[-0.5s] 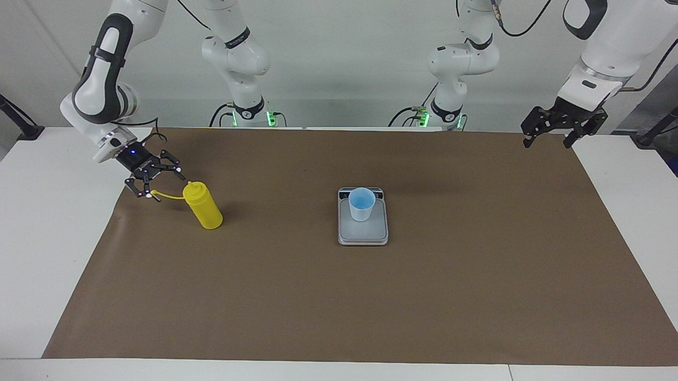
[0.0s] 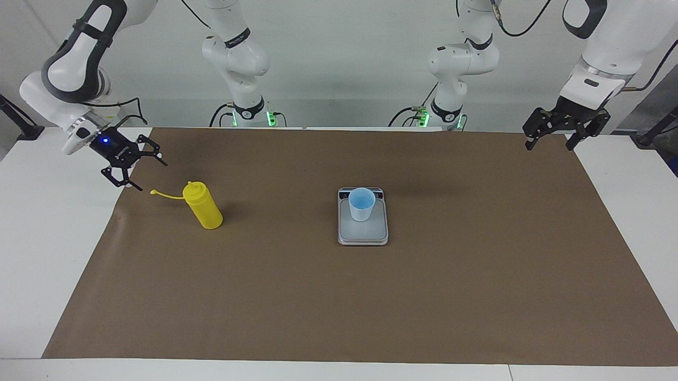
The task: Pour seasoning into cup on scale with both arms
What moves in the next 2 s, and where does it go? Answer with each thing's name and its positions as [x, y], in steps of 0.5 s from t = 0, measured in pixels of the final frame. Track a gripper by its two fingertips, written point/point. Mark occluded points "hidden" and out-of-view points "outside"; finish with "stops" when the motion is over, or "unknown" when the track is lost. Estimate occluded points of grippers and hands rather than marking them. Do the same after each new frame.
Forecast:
robot's right gripper: [142, 189]/[165, 166] [129, 164]/[157, 143] [137, 143]/[169, 130] [150, 124]/[190, 124] [154, 128]/[194, 129]

